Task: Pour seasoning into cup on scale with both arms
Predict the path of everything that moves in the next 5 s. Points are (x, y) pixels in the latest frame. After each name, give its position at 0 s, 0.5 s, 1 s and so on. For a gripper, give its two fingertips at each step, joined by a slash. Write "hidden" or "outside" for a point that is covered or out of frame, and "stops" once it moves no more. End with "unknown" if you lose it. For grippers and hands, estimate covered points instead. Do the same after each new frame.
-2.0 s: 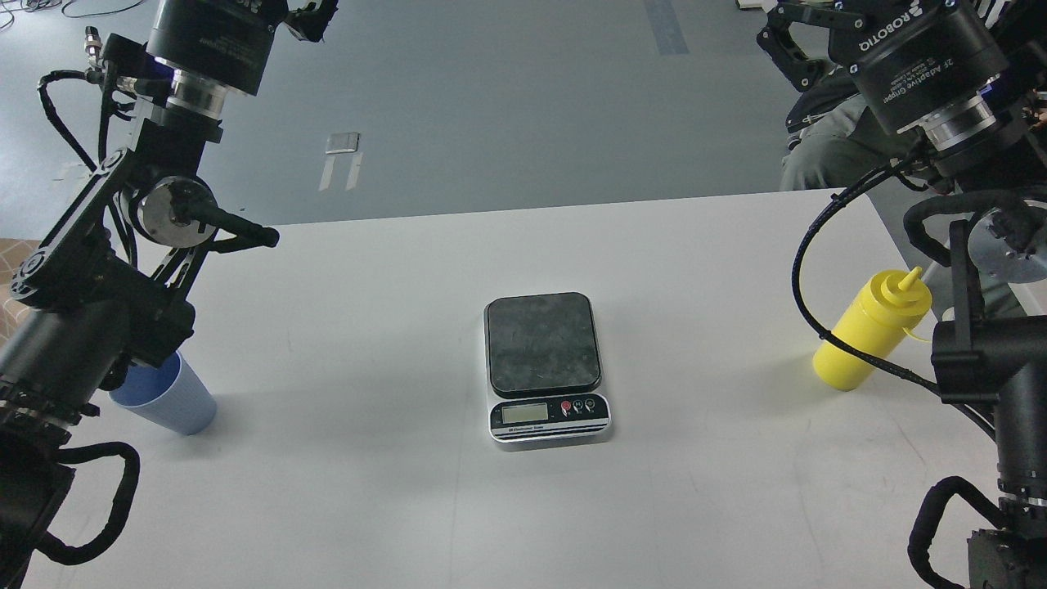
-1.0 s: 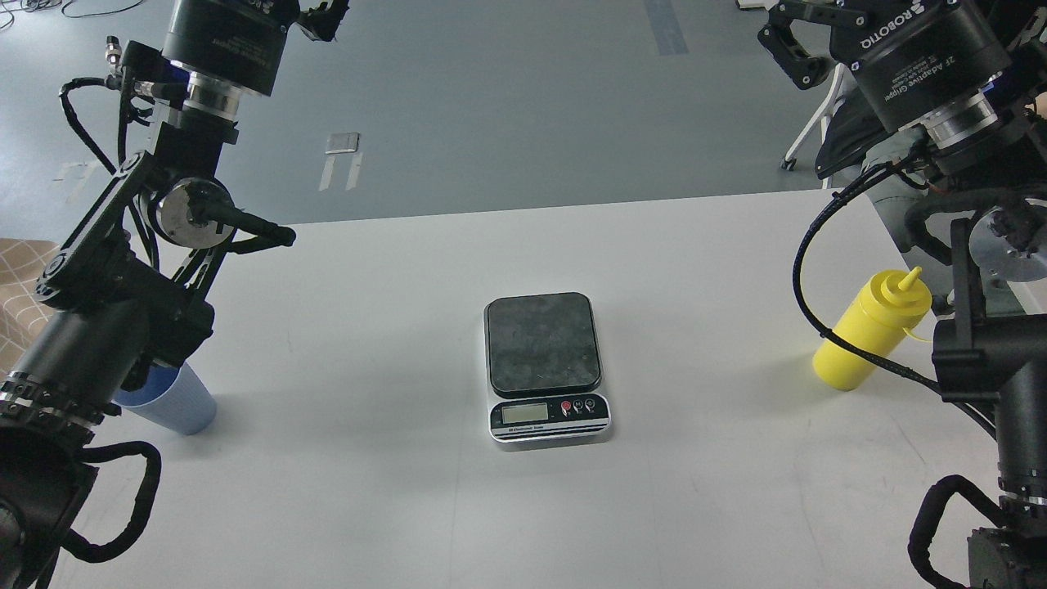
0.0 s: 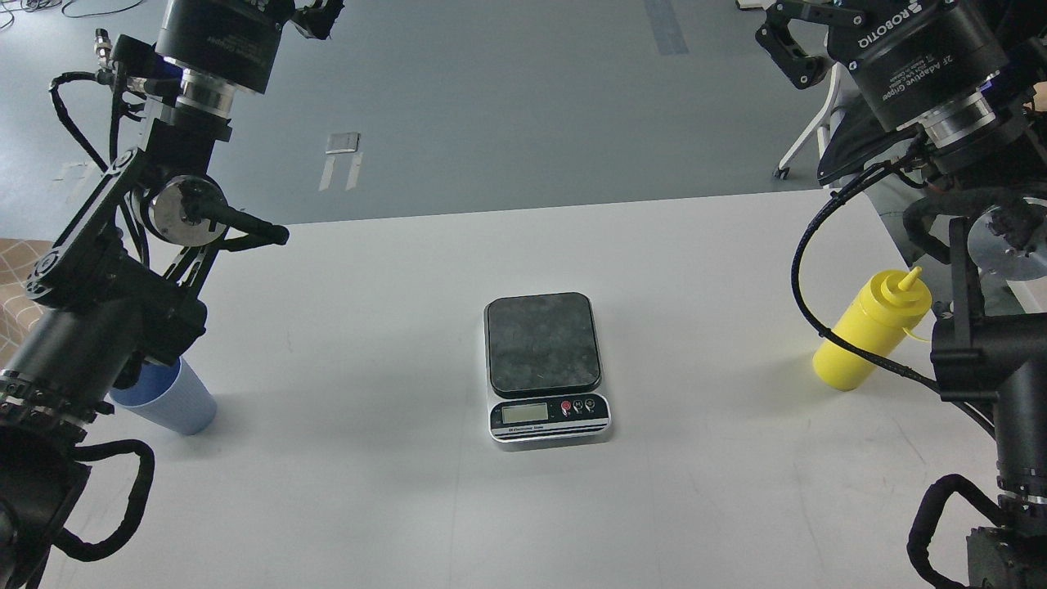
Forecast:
robot's left gripper: outside outside outside outside outside (43, 111)/outside (40, 252)/outside (122, 315)/(57, 298) (123, 345)/(58, 331) (150, 360)/(89, 348) (152, 363)/(102, 352)

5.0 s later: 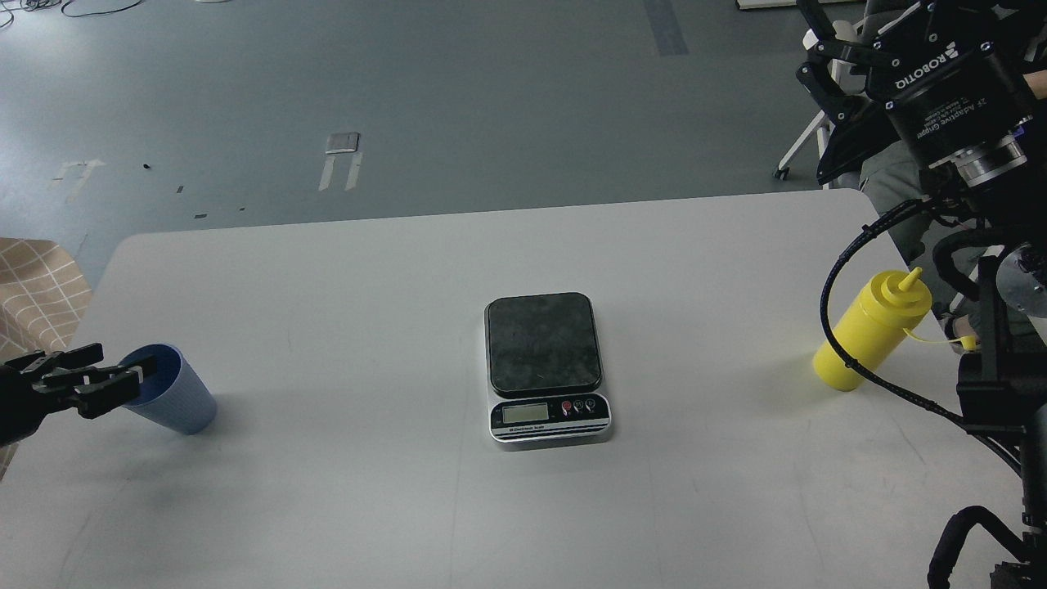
blue ribbed cup: (164, 389) (164, 389) (179, 402) (180, 389) (265, 292) (428, 293) (516, 299) (533, 295) (533, 304) (545, 305) (543, 303)
robot's left gripper: (152, 362)/(102, 352) (159, 364)/(125, 357) (154, 380)/(145, 378) (148, 378)/(148, 378) (241, 265)/(241, 265) (415, 267)/(415, 267) (507, 267)/(507, 267) (526, 266)/(526, 266) (528, 281)/(526, 278) (552, 292)/(528, 260) (557, 286)/(519, 243)
robot's right gripper: outside outside outside outside/(801, 5) outside/(804, 21) outside/(832, 39) outside/(851, 61) stops

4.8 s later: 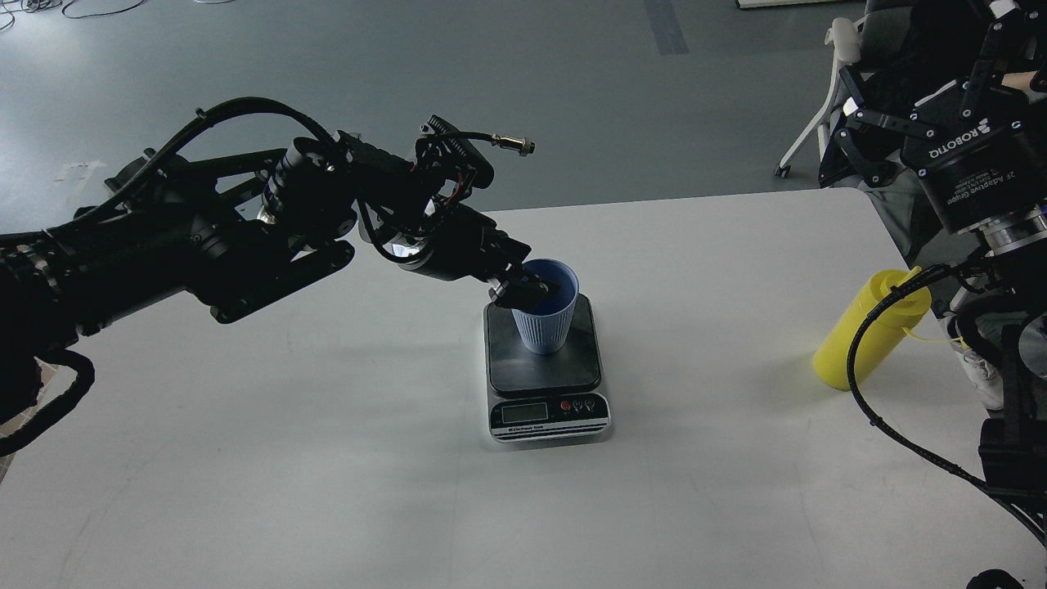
robot's left gripper: (554, 294)/(521, 253) (559, 215)/(513, 189) outside outside outside/(402, 12) outside/(430, 40) outside/(456, 66) (442, 37)/(468, 105) (446, 50)/(470, 116) stops
robot's right gripper: outside/(855, 64) outside/(854, 65) outside/(850, 63) outside/(845, 65) outside outside outside outside/(1026, 171) outside/(998, 264) outside/(947, 301) (1022, 327)/(920, 344)

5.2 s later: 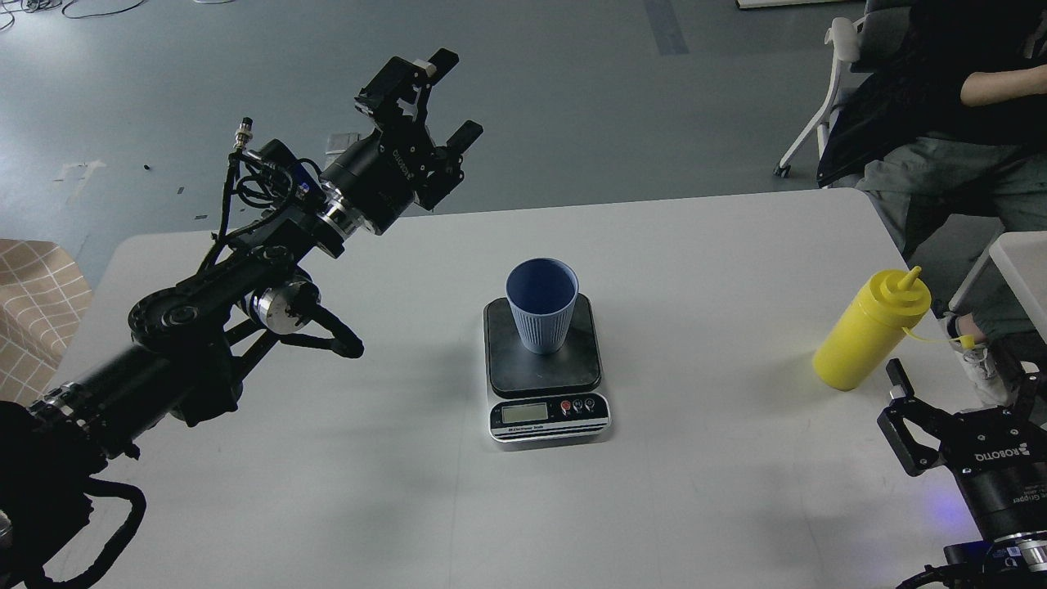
yellow squeeze bottle: (870, 329) (870, 329) (870, 329) (873, 327) (880, 321) (889, 315) (907, 236) (938, 120) (757, 78) (645, 111) (633, 128)
robot's left gripper: (449, 56)/(474, 122) (452, 57)/(476, 123) (457, 59)/(480, 124) (459, 58)/(483, 124) (461, 61)/(483, 126) (462, 69)/(483, 134) (395, 16)/(427, 84) outside outside outside outside
robot's right gripper: (998, 343)/(901, 360) (967, 345)/(878, 362) (956, 327)/(871, 341) (931, 306)/(850, 321) (905, 302)/(858, 311) (892, 301)/(881, 304) (896, 238)/(896, 238) (931, 100)/(931, 100) (722, 79)/(722, 79) (622, 118)/(622, 118) (607, 145)/(607, 145)

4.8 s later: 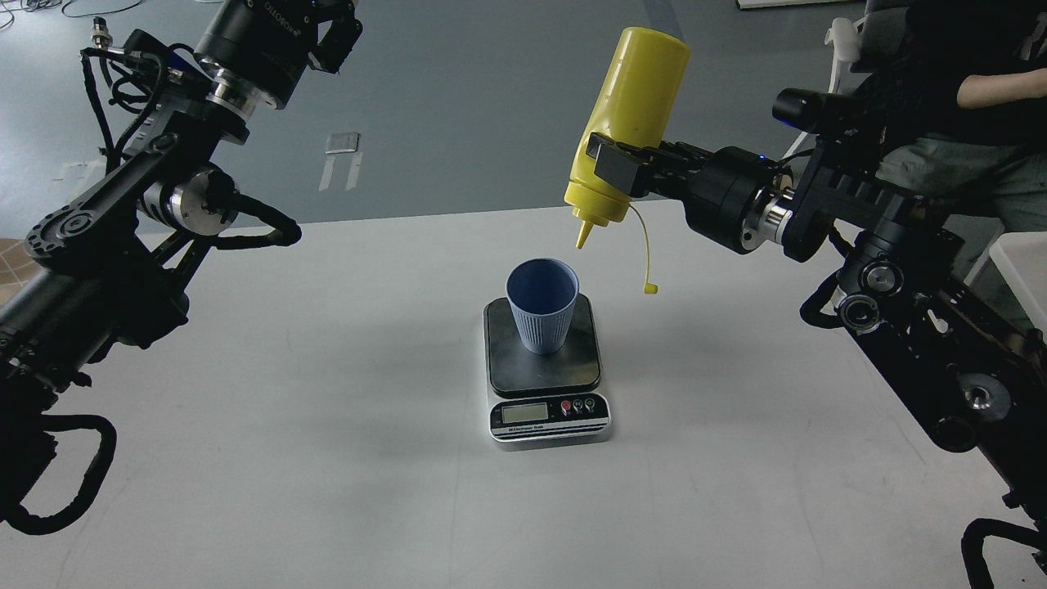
yellow squeeze bottle: (627, 128) (646, 128) (700, 27) (767, 107) (834, 188) (871, 259) (873, 301) (873, 316) stops
robot's left gripper: outside outside outside outside outside/(414, 32) outside/(421, 45) outside/(428, 53) outside/(430, 51) outside/(444, 63) outside/(456, 65) outside/(456, 62)
robot's right gripper: (603, 142)/(603, 142) (623, 136)/(623, 136) (698, 19)/(698, 19) outside (836, 168)/(832, 169) (876, 248)/(870, 249) (882, 293)/(868, 296) (902, 310)/(837, 325) (910, 347)/(836, 367) (939, 374)/(856, 399) outside/(963, 372)

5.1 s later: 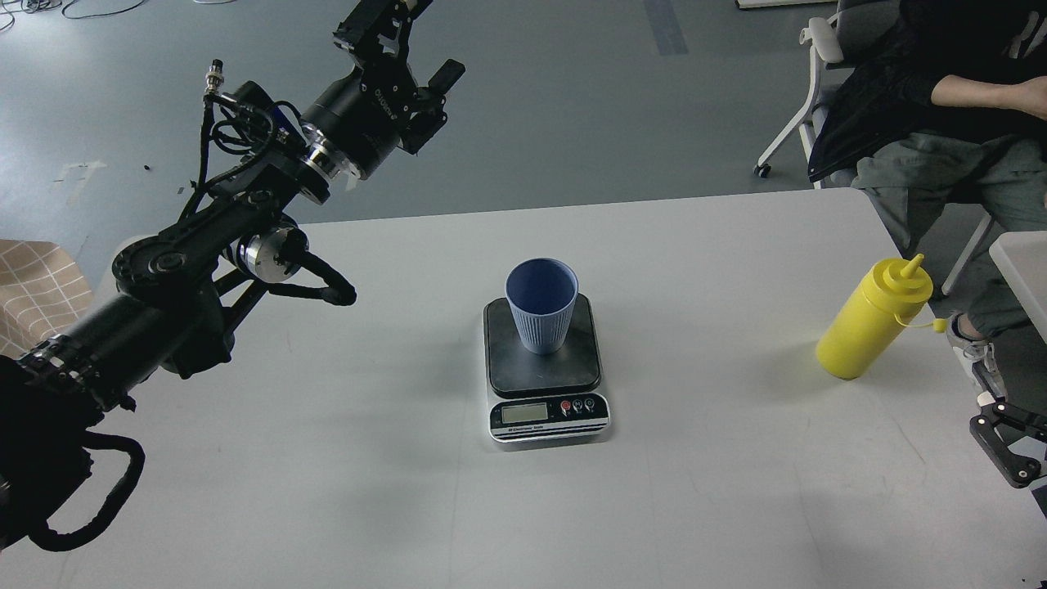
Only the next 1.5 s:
robot's left gripper: outside/(455, 61) outside/(453, 57) outside unknown
robot's right gripper: outside/(984, 363) outside outside unknown

